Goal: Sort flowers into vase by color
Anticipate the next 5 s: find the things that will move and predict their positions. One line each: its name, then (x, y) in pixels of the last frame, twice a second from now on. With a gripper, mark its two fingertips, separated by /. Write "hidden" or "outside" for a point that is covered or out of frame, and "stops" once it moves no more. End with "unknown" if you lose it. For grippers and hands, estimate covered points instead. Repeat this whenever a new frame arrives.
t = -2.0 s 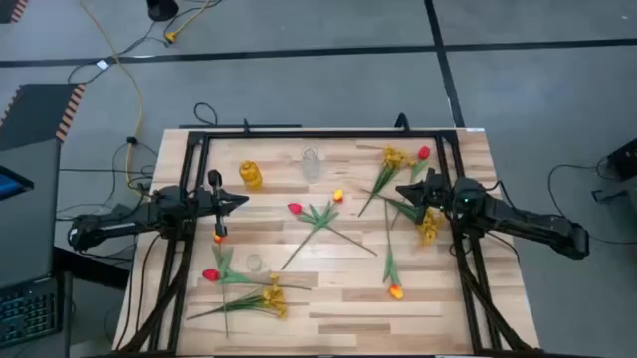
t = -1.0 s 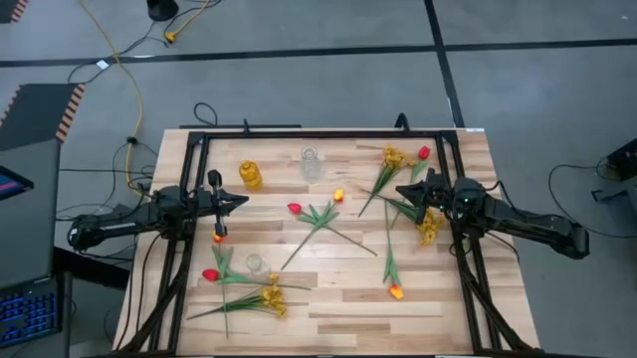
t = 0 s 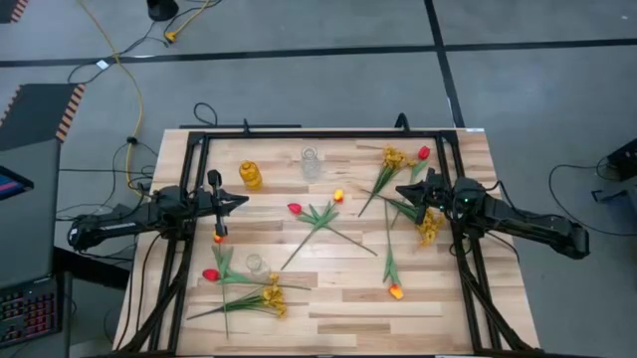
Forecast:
robot's left gripper: (249, 199)/(249, 199) (245, 186)/(246, 190) (236, 178)/(241, 191) (238, 190)/(240, 204) (245, 213)/(244, 228) (214, 220)/(223, 229) (212, 222)/(225, 228) (211, 226)/(225, 235) (209, 231)/(223, 240) (207, 246)/(222, 253) (212, 251)/(229, 255)

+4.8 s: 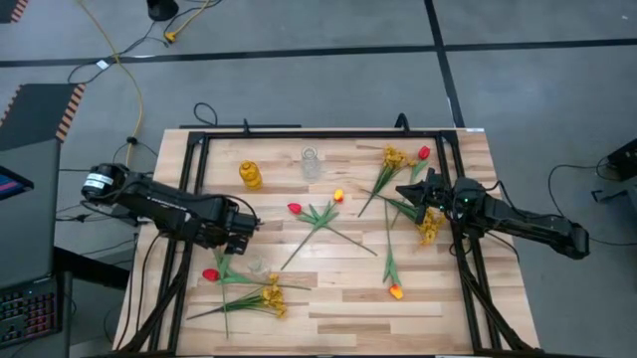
yellow-orange tulip: (222, 271) (222, 271) (222, 271) (222, 271) (222, 270) (220, 268) (218, 265) (217, 258) (216, 246) (229, 223) (246, 210)
robot's left gripper: (209, 248)/(225, 253) (213, 251)/(229, 254) (220, 253)/(228, 254) (221, 251)/(228, 252) (218, 250)/(225, 251) (218, 251)/(225, 252) (220, 251)/(223, 252) (220, 245)/(220, 245) (220, 226)/(220, 226) (240, 197)/(240, 197) (256, 192)/(256, 192)

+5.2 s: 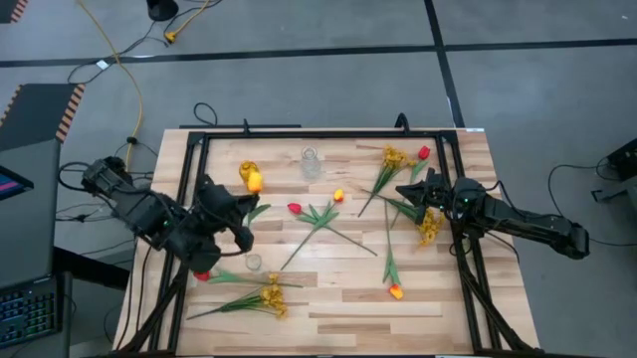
yellow-orange tulip: (253, 210) (251, 213) (253, 221) (255, 229) (258, 237) (257, 243) (257, 248) (253, 250) (249, 248) (246, 245) (246, 241)
robot's left gripper: (258, 196)/(258, 196) (256, 198)/(256, 198) (266, 206)/(266, 206) (273, 219)/(274, 219) (262, 226)/(262, 226) (261, 231)/(261, 231) (260, 238)/(261, 239) (252, 241)/(260, 252) (246, 239)/(254, 252) (235, 246)/(242, 258) (222, 254)/(229, 265)

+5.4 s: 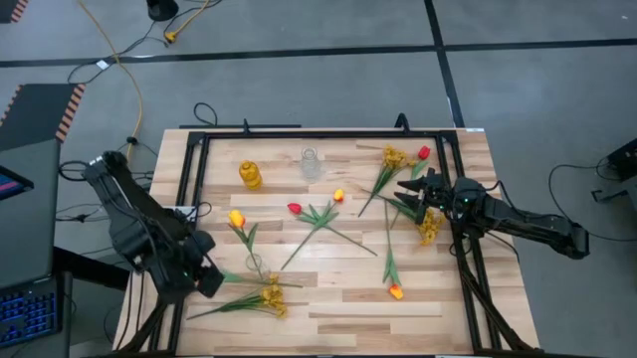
bunch of small yellow flowers: (253, 301) (253, 301) (253, 301) (253, 301) (253, 301) (253, 301) (255, 304) (257, 308) (266, 269) (277, 221) (291, 173)
robot's left gripper: (209, 275)/(219, 282) (220, 282)/(227, 295) (228, 283)/(234, 296) (244, 293)/(250, 306) (252, 295)/(256, 308) (253, 299)/(255, 306) (258, 308)/(258, 309) (263, 311)/(263, 311) (275, 278)/(276, 279) (283, 225)/(283, 225) (292, 178)/(292, 178)

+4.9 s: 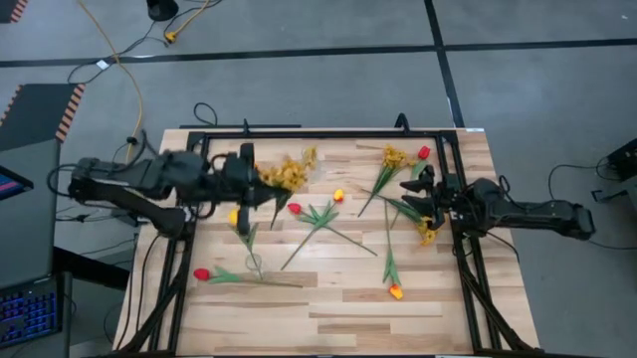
bunch of small yellow flowers: (286, 182) (298, 156) (316, 150) (320, 149) (320, 148) (321, 146) (322, 143) (321, 141) (318, 138) (315, 134) (312, 129)
robot's left gripper: (289, 185)/(289, 186) (299, 156)/(299, 157) (320, 155)/(320, 156) (321, 152)/(321, 152) (316, 152)/(316, 153) (320, 149)/(319, 149) (321, 149)/(321, 150) (321, 146)/(321, 149) (299, 134)/(301, 150) (264, 139)/(267, 154) (261, 143)/(263, 159)
robot's right gripper: (401, 196)/(399, 183) (373, 168)/(375, 154) (331, 153)/(334, 138) (312, 164)/(315, 149) (313, 168)/(315, 153) (311, 163)/(313, 148) (308, 161)/(310, 148) (309, 155)/(309, 154) (313, 138)/(314, 136) (308, 133)/(308, 132) (307, 137)/(308, 135)

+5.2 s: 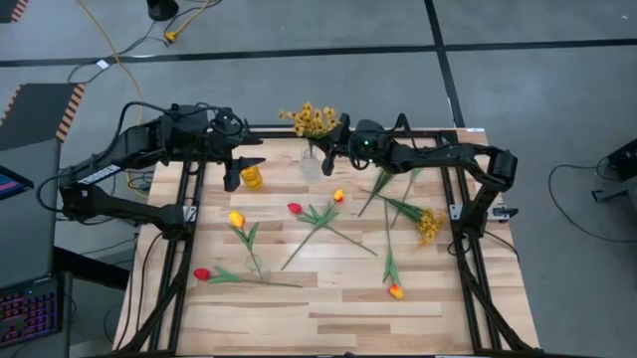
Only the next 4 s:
bunch of small yellow flowers: (311, 127) (311, 128) (311, 135) (312, 141) stops
robot's left gripper: (261, 143)/(263, 159) (261, 143)/(263, 159) (261, 144)/(264, 159) (258, 143)/(261, 158) (233, 154)/(236, 167) (224, 175)/(227, 188) (232, 180)/(234, 192) stops
robot's right gripper: (308, 139)/(309, 137) (308, 141)/(309, 138) (308, 147)/(312, 138) (314, 152)/(319, 140) (329, 155)/(334, 142) (330, 183)/(337, 173) (327, 211)/(336, 207) (323, 222)/(334, 222) (317, 216)/(328, 217)

